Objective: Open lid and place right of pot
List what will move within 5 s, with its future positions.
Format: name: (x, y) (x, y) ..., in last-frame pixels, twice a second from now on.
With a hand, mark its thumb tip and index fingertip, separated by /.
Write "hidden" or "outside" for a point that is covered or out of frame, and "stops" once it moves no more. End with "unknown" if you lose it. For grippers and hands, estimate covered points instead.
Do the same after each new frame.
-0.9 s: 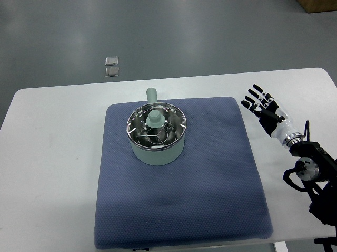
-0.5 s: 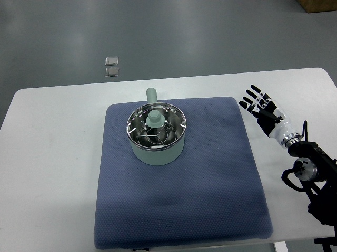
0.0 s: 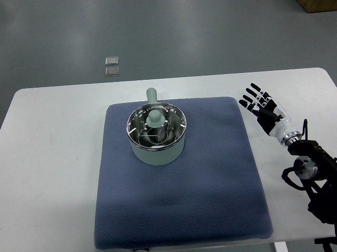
white and black robot hand: (248, 107)/(252, 85) (250, 105)/(254, 82) (248, 95)/(252, 69) (220, 84)/(214, 47) (192, 84)/(175, 45) (175, 102)/(149, 75) (158, 120)/(123, 105) (162, 119)/(132, 108) (169, 117)/(141, 109) (164, 121)/(141, 114) (161, 120)/(144, 117)

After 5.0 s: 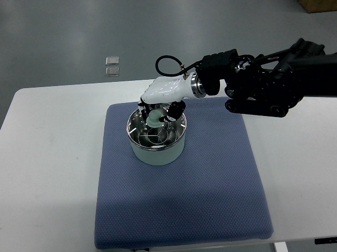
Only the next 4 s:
glass lid with green knob: (156, 125) (161, 115) (166, 104) (175, 104) (191, 118) (206, 131) (216, 140) stops
white and black robot hand: (161, 120)/(144, 117) (166, 109)/(150, 106) (171, 98)/(156, 96) (180, 98)/(166, 95) (195, 112)/(184, 110) (210, 127)/(202, 125) (221, 126)/(217, 119) (226, 102)/(227, 83) (230, 77)/(237, 47)

